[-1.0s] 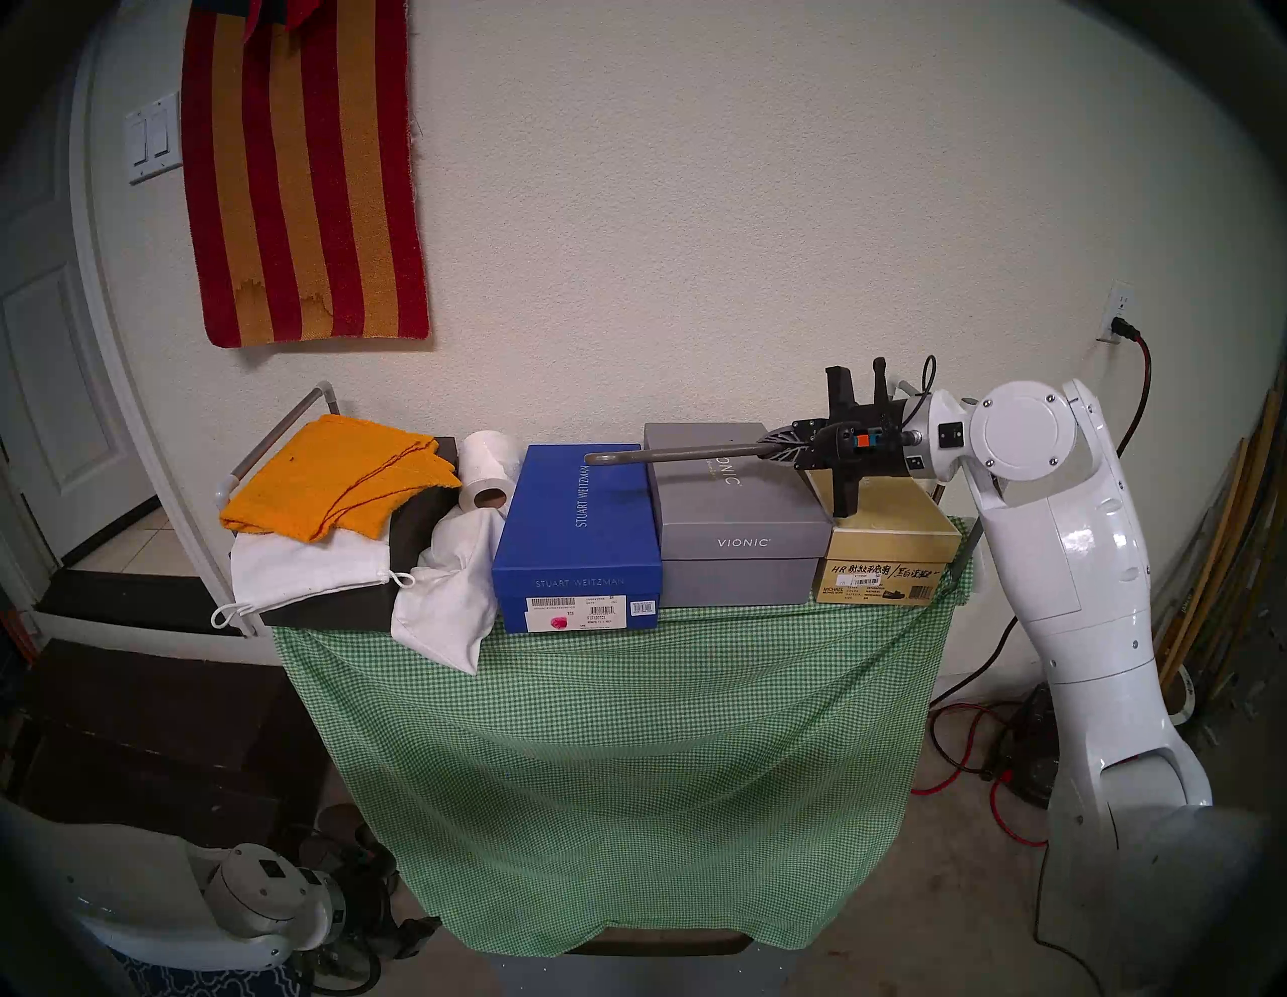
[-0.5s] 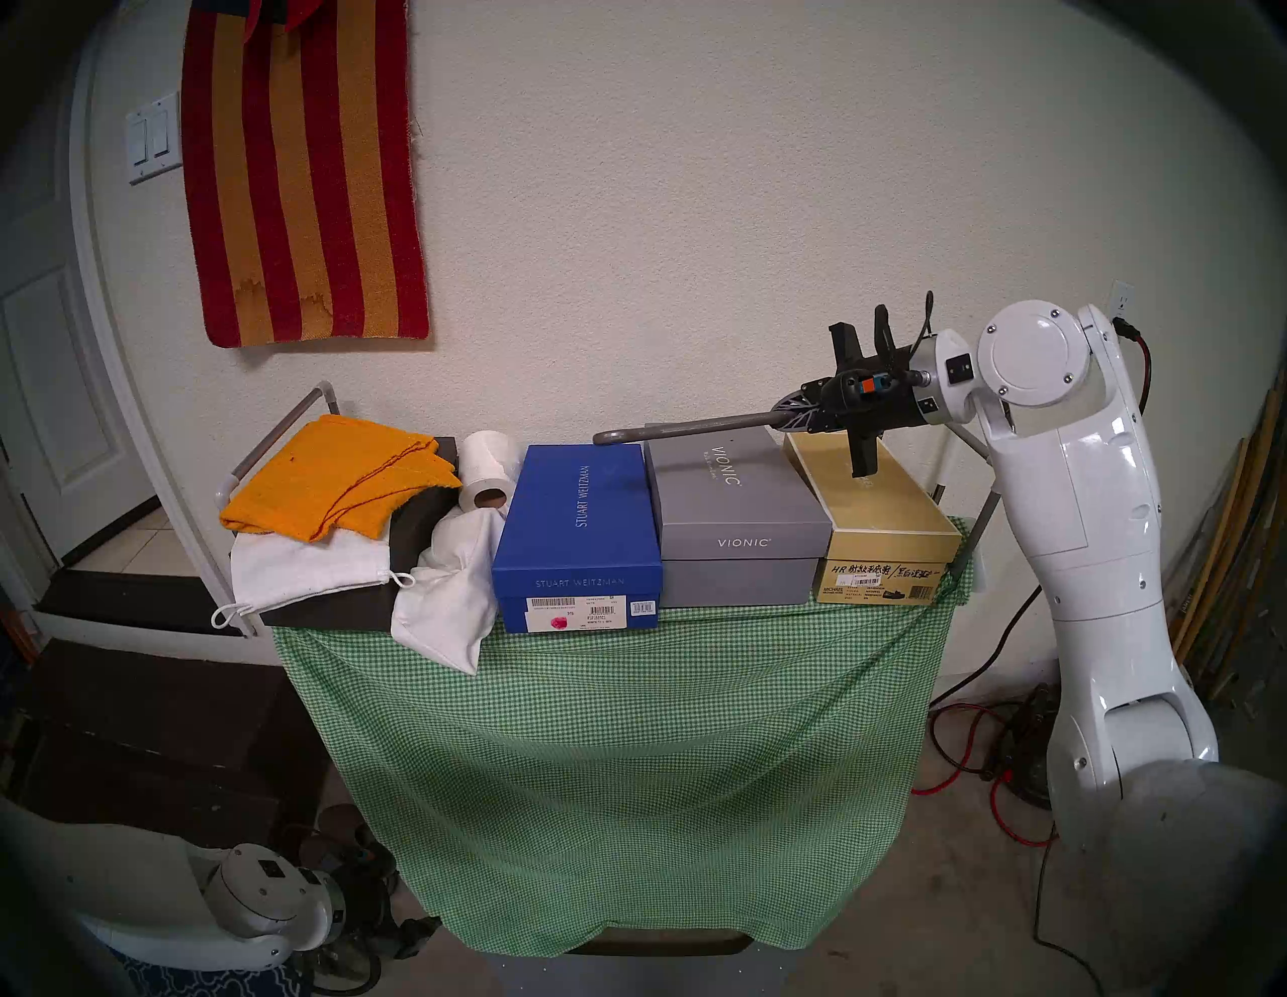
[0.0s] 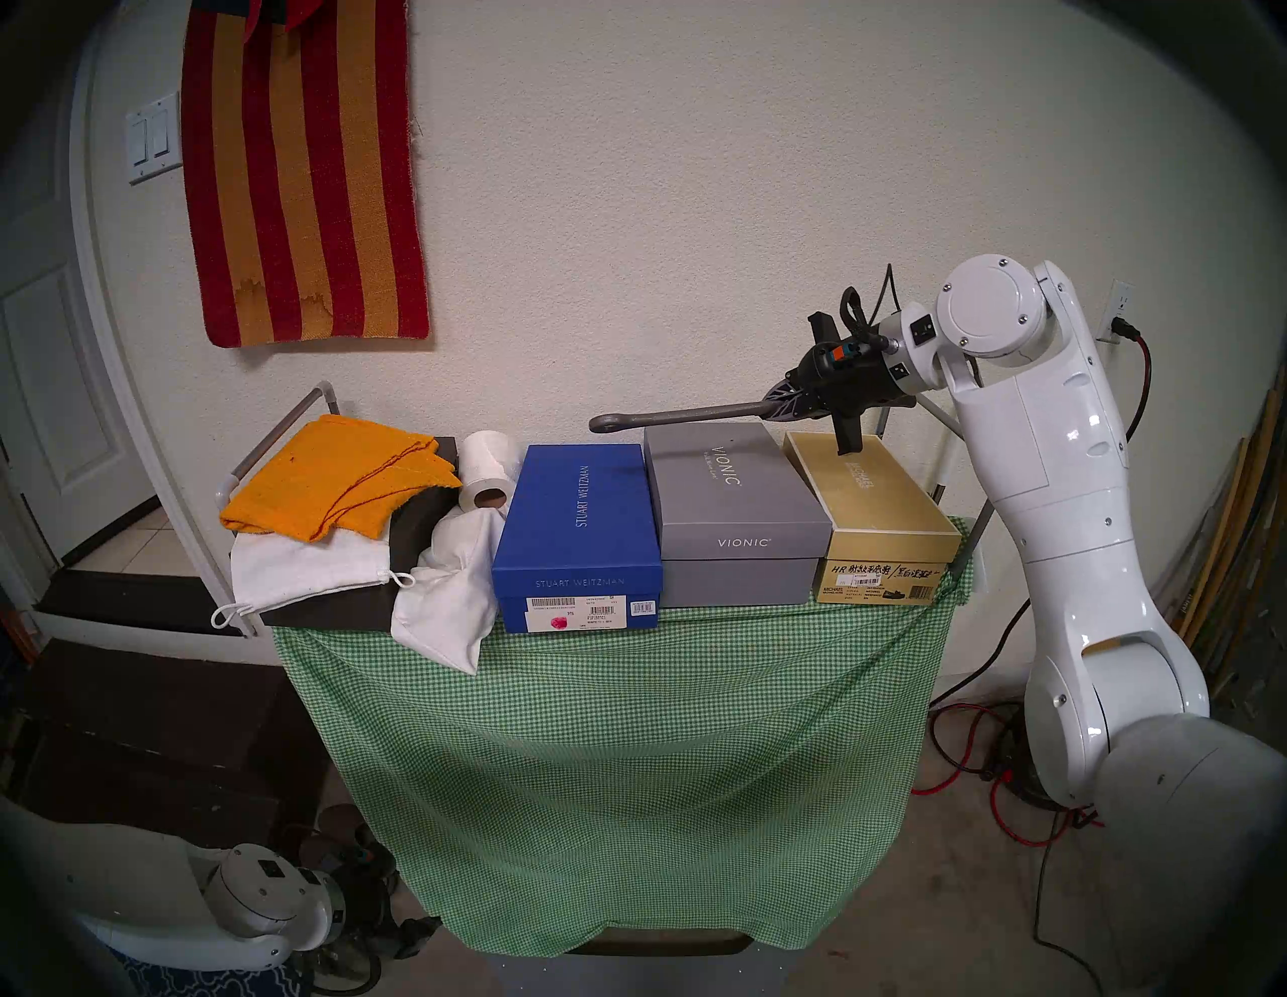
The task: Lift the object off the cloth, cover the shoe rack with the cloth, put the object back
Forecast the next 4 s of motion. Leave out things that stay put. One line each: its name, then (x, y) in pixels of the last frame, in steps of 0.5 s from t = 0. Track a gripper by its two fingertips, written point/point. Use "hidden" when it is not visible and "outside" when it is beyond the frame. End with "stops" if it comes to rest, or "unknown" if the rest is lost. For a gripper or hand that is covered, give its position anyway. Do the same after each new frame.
long metal tool with ring end: (754, 410) (754, 418) (754, 426) (754, 430) (754, 432) (753, 441) (752, 452) stops
robot's right gripper: (761, 408)/(761, 412) (750, 432)/(751, 435) (756, 429)/(757, 432) (757, 436)/(758, 438) (758, 433)/(762, 438) (760, 427)/(768, 439) (765, 425)/(777, 444) (732, 329)/(732, 332) (804, 200)/(804, 202)

